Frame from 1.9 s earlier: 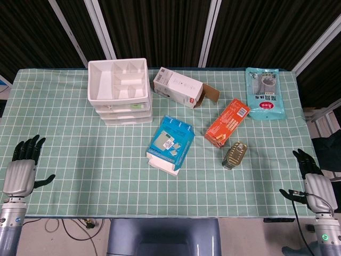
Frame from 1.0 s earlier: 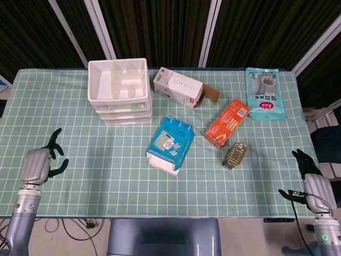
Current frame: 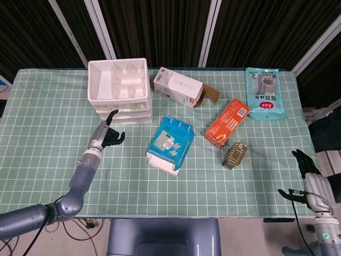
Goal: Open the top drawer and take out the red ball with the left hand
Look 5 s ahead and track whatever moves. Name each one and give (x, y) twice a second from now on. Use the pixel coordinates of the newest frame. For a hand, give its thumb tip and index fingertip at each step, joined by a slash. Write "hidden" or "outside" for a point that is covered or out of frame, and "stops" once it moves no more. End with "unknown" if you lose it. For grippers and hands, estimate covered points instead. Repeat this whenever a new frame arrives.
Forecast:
clear plastic drawer: (121, 94) (121, 94) (121, 94) (122, 95) (123, 96) (124, 100) (125, 103) stops
left hand: (124, 133)/(117, 111) (130, 130)/(124, 110) (135, 129)/(129, 109) (137, 128)/(132, 109) (138, 129)/(134, 111) (137, 132)/(134, 114) (136, 138)/(134, 120) (131, 142)/(129, 121) (119, 137)/(119, 115) (110, 133)/(111, 112) (108, 134)/(109, 116)

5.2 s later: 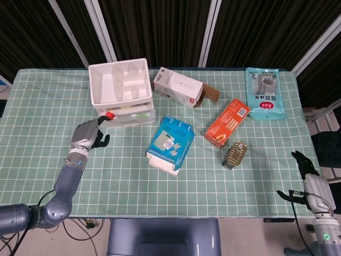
red ball: (110, 115) (112, 124) (116, 131) stops
clear plastic drawer: (125, 106) (127, 112) (129, 118) stops
left hand: (108, 135)/(110, 118) (110, 143)/(113, 127) (113, 150)/(118, 134) (114, 149)/(118, 130) (113, 139)/(116, 123) (106, 131)/(109, 117) (111, 135)/(114, 121) (113, 137)/(115, 125) (115, 137)/(118, 126) (114, 137)/(117, 127) (113, 138)/(116, 128)

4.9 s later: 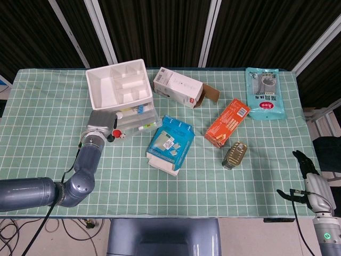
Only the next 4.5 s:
red ball: (117, 133) (117, 134) (117, 133) (119, 128) (123, 136) (116, 163) (109, 178) (108, 176) (108, 178) (108, 179)
left hand: (113, 138)/(115, 127) (115, 138)/(117, 129) (115, 137)/(117, 128) (117, 133)/(119, 124) (119, 141)/(123, 131) (112, 168)/(116, 159) (106, 181)/(110, 173) (105, 179)/(110, 169) (105, 180)/(114, 158) (84, 182)/(87, 149)

